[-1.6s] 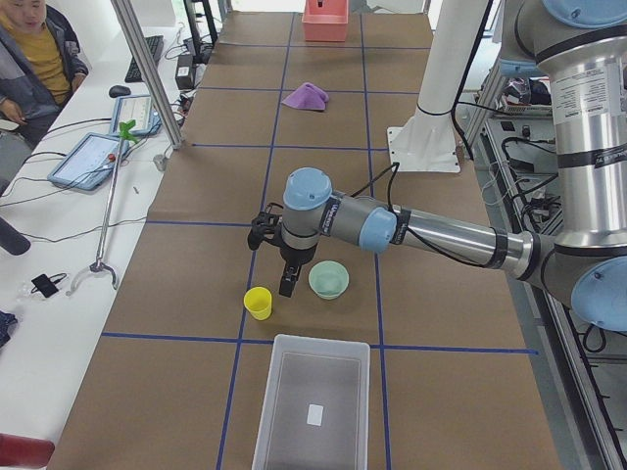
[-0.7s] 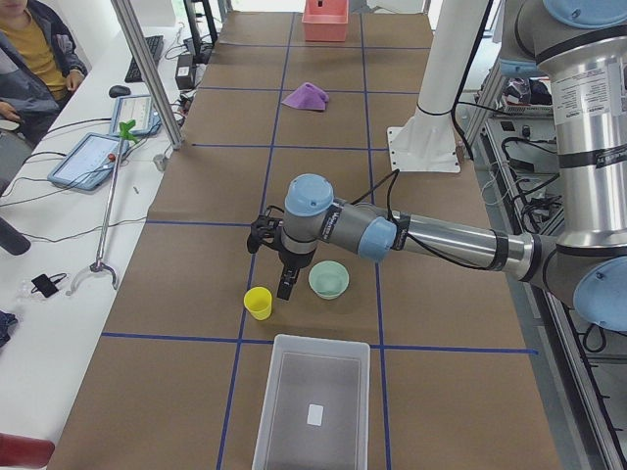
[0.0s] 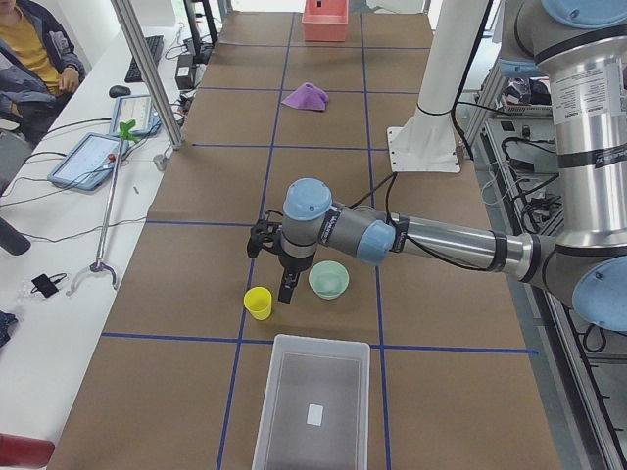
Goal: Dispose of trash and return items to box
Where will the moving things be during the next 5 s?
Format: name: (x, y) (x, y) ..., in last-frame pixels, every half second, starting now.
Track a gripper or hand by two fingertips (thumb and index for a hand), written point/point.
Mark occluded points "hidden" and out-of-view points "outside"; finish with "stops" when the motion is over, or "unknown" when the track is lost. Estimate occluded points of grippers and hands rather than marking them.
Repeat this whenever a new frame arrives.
purple cloth: (306, 97) (306, 97) (306, 97) (306, 97) (306, 97) (306, 94) (310, 72) (315, 36) (320, 4) stops
robot's left gripper: (285, 300)/(295, 270) (285, 302)/(295, 272) (285, 302)/(294, 271) (285, 304)/(293, 273) (284, 305)/(293, 274) (285, 306)/(293, 276) (286, 308)/(292, 277) (295, 303)/(296, 275) (301, 312)/(303, 284) (315, 307)/(319, 283) (323, 309)/(327, 288)
robot's right gripper: (320, 11)/(318, 3) (316, 19)/(315, 12) (311, 33)/(311, 26) (308, 62)/(310, 53) (308, 94)/(309, 85) (307, 97)/(308, 92) (300, 70)/(301, 69) (308, 25)/(308, 24) outside outside outside

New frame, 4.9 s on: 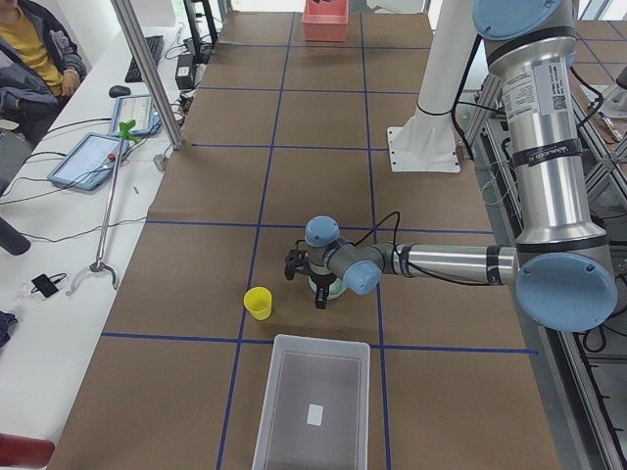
purple cloth: (322, 0) (324, 0) (326, 0) (326, 7) (326, 16) stops
pale green bowl: (328, 280) hidden hidden hidden hidden hidden hidden (315, 431) (315, 444) stops
robot's left gripper: (322, 308)/(326, 287) (326, 300)/(326, 298) (325, 282)/(326, 281) (309, 274)/(309, 273) (298, 322)/(299, 321) (297, 388)/(297, 387) (299, 437)/(299, 435) (310, 460)/(311, 458) (275, 439)/(284, 410) (252, 347)/(257, 310) (248, 316)/(255, 286)
robot's right gripper: outside outside outside outside outside (310, 4)/outside (307, 8)/(307, 1) (307, 13)/(308, 6) stops

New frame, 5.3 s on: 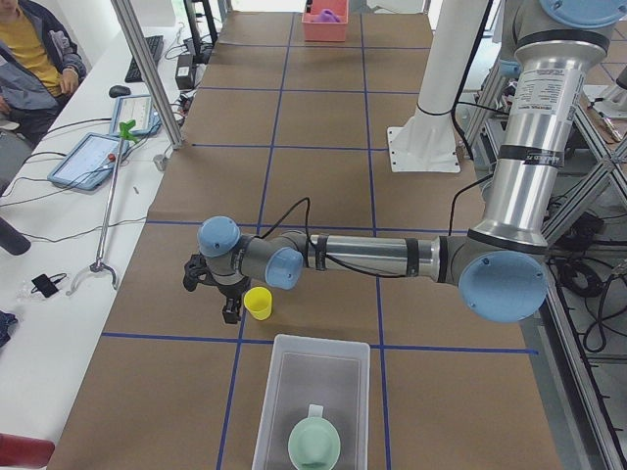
yellow cup: (258, 303) (258, 303) (258, 303) (258, 303) hidden hidden hidden (288, 344) hidden hidden hidden
hand on the right: (62, 85)/(66, 92) (62, 84)/(65, 90) (50, 81)/(54, 87) (38, 78)/(42, 84) (29, 77)/(33, 84) (19, 76)/(23, 83) (14, 76)/(18, 84) stops
robot's left gripper: (237, 319)/(245, 290) (243, 322)/(250, 294) (248, 331)/(255, 304) (251, 327)/(255, 311) (258, 296)/(258, 296) (273, 289)/(273, 288) (280, 330)/(280, 329) (289, 375)/(289, 373) (304, 392)/(305, 391) stops

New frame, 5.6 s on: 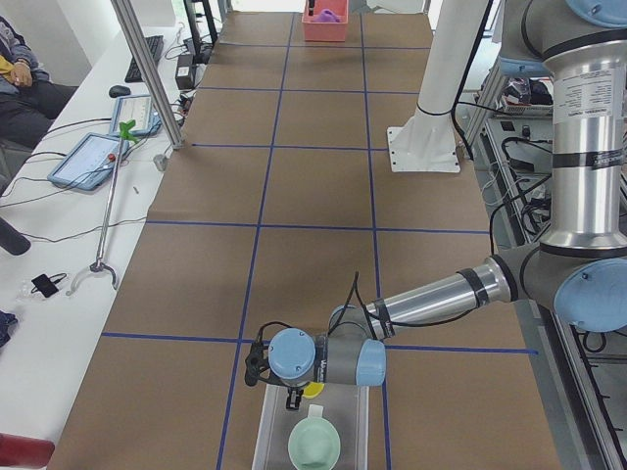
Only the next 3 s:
hand on the right: (13, 75)/(17, 83) (13, 75)/(17, 83) (14, 75)/(18, 83) (14, 75)/(18, 83) (17, 75)/(21, 82) (24, 73)/(28, 80) (28, 72)/(33, 78)
robot's left gripper: (296, 397)/(301, 364) (288, 356)/(294, 320) (290, 305)/(296, 271) (285, 291)/(293, 259) (286, 294)/(293, 262) stops

